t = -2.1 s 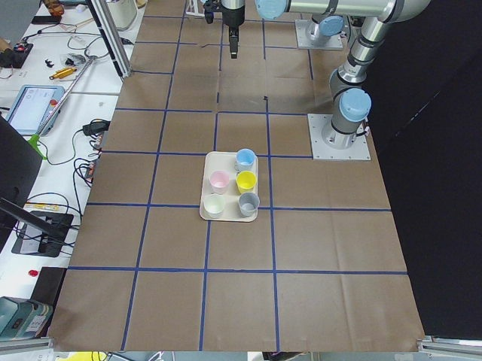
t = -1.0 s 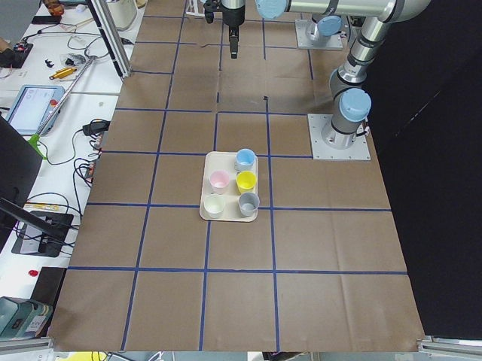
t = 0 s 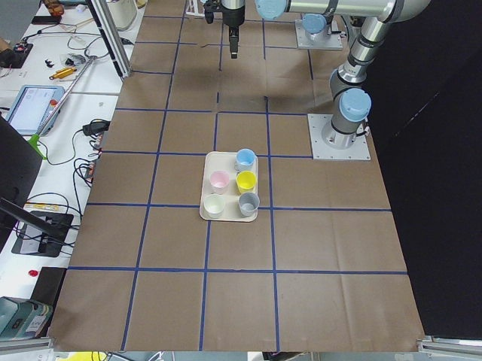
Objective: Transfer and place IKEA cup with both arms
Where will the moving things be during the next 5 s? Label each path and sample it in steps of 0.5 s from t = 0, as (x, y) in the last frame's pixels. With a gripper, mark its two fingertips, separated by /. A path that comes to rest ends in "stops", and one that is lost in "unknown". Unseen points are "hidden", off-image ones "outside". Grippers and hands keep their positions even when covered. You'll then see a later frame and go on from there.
robot's left gripper: (234, 59)/(234, 43) (234, 59)/(234, 43) (235, 58)/(235, 43) (235, 59)/(235, 44) (235, 59)/(235, 44) (235, 59)/(235, 44) (234, 60)/(234, 44) (234, 60)/(234, 45) (234, 60)/(234, 44) (235, 59)/(236, 42) (241, 58)/(242, 36)

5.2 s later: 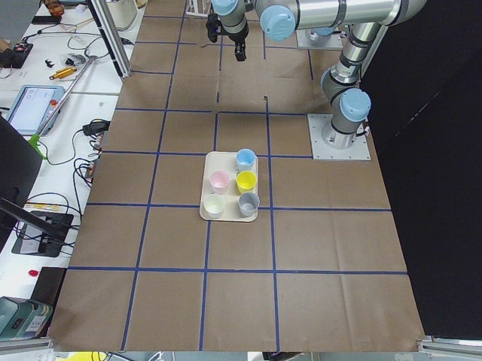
robot's left gripper: (244, 58)/(245, 35) (249, 59)/(249, 34) (239, 42)/(237, 17) (233, 28)/(229, 3) (234, 22)/outside (231, 10)/outside outside outside outside stops

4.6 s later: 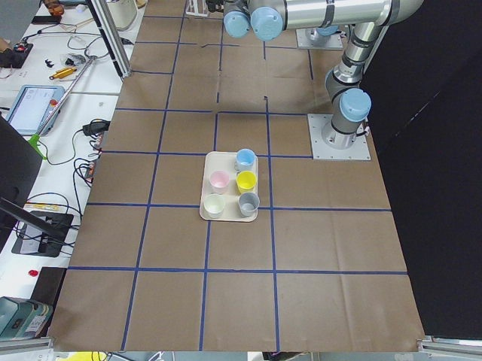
light blue cup: hidden hidden hidden (246, 59) (232, 99) (224, 124) (216, 147) (216, 153) (218, 156) stops
robot's left gripper: outside outside outside (248, 49)/(248, 48) (235, 89)/(235, 89) (220, 125)/(220, 125) (216, 141)/(216, 140) (219, 150)/(219, 149) (219, 150)/(219, 149) (217, 153)/(218, 144) (215, 137)/(218, 121)

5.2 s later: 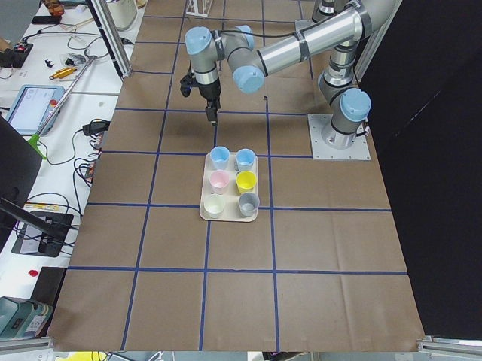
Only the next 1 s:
robot's left gripper: (216, 123)/(219, 108) (224, 78)/(224, 63) (229, 59)/(229, 44)

